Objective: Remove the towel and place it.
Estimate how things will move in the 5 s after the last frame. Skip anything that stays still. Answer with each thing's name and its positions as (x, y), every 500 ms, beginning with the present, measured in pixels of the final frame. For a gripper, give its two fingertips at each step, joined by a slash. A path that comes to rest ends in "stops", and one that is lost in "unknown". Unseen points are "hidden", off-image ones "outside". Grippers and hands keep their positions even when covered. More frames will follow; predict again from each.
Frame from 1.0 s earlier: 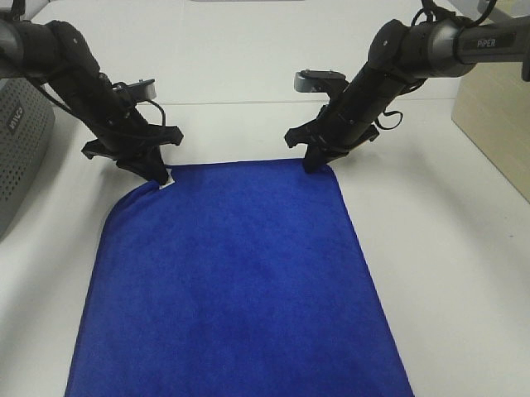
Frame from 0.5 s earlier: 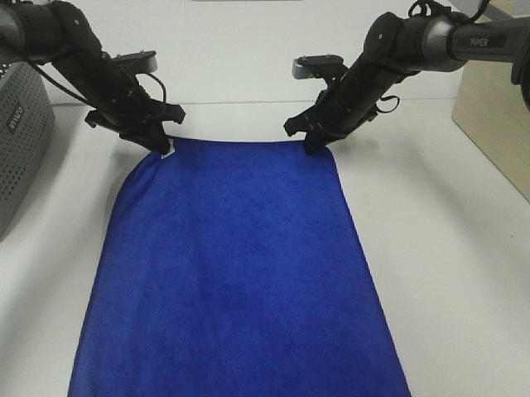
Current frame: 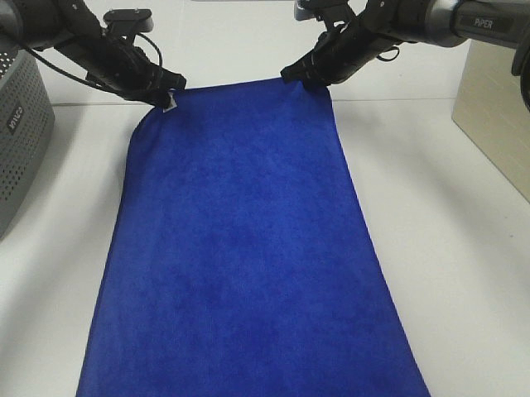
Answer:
left gripper: (166, 107)/(172, 102) (191, 80)/(195, 75) (196, 80)/(200, 75) (198, 89)/(202, 83) (198, 94)/(202, 88) (197, 91)/(199, 83) (193, 83)/(193, 68) (189, 85)/(202, 76) (130, 62)/(172, 67) outside outside
right gripper: (308, 88)/(303, 84) (286, 71)/(282, 66) (285, 71)/(282, 65) (284, 83)/(281, 77) (284, 91)/(281, 86) (293, 93)/(287, 86) (326, 96)/(305, 87) (342, 90)/(309, 92) (393, 51)/(343, 58) outside outside

